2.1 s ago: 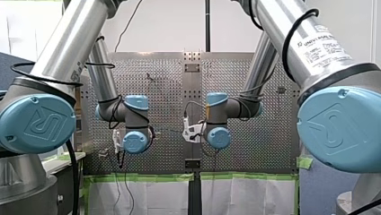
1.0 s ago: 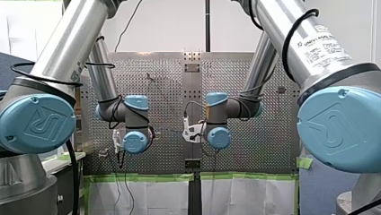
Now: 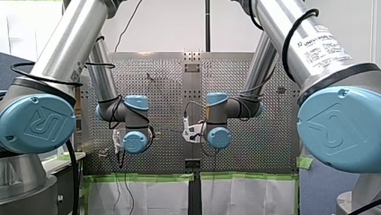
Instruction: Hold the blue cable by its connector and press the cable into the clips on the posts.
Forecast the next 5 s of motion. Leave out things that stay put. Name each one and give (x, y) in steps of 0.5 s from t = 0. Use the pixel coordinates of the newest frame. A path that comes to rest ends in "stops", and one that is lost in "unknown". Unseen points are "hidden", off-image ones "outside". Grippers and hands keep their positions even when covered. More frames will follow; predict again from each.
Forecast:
blue cable: (130, 159) (130, 159) (130, 159) (130, 159) (130, 160) (129, 165) (129, 167) (129, 169) (128, 167) (125, 161) (124, 153)
robot's left gripper: (150, 131) (150, 131) (150, 131) (150, 131) (150, 131) (145, 144) (144, 146) (144, 146) (142, 145) (142, 138) (143, 124)
robot's right gripper: (203, 127) (203, 127) (203, 127) (203, 127) (203, 127) (203, 127) (202, 129) (205, 152) (205, 152) (195, 131) (188, 113)

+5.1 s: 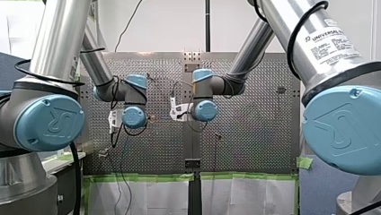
blue cable: (124, 152) (122, 148) (121, 143) (120, 138) (122, 137) (123, 136) stops
robot's left gripper: (143, 119) (141, 107) (139, 95) (137, 87) (137, 81) (139, 76) stops
robot's right gripper: (188, 112) (186, 109) (181, 100) (179, 93) (179, 89) (180, 83) (182, 81) (181, 80) (180, 77) stops

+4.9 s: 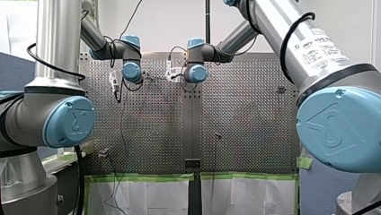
blue cable: (124, 135) (124, 135) (126, 136) (127, 136) (128, 136) (129, 136) (131, 135) (130, 134) stops
robot's left gripper: (139, 78) (139, 77) (141, 78) (138, 79) (136, 79) (138, 82) (141, 76) (140, 78) (148, 71) stops

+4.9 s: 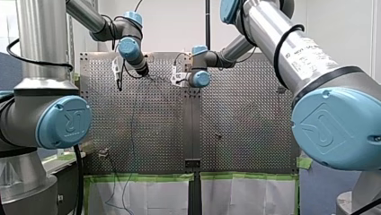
robot's left gripper: (146, 70) (148, 70) (150, 76) (153, 77) (157, 76) (159, 75) (160, 76) (160, 75) (159, 74) (160, 72) (161, 70)

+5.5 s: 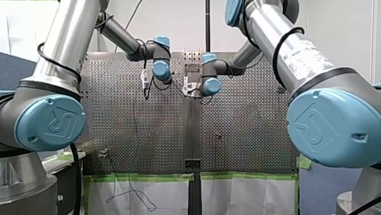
blue cable: (137, 132) (134, 131) (132, 129) (134, 127) (135, 126) (136, 125) (135, 125) (135, 125) (135, 125) stops
robot's left gripper: (169, 79) (176, 89) (180, 105) (185, 105) (190, 110) (194, 121) (199, 124) (200, 132) (200, 143) (204, 141) (210, 141)
robot's right gripper: (196, 94) (204, 106) (209, 104) (212, 106) (217, 114) (226, 121) (231, 131) (236, 145) (237, 144) (241, 143) (245, 140)

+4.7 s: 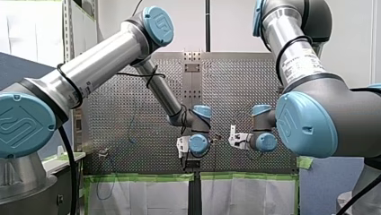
robot's left gripper: (206, 141) (211, 138) (212, 137) (215, 139) (215, 138) (216, 135) (214, 135) (212, 139) (210, 134) (210, 134) (207, 136)
robot's right gripper: (241, 142) (247, 139) (249, 136) (250, 141) (250, 137) (250, 136) (250, 135) stops

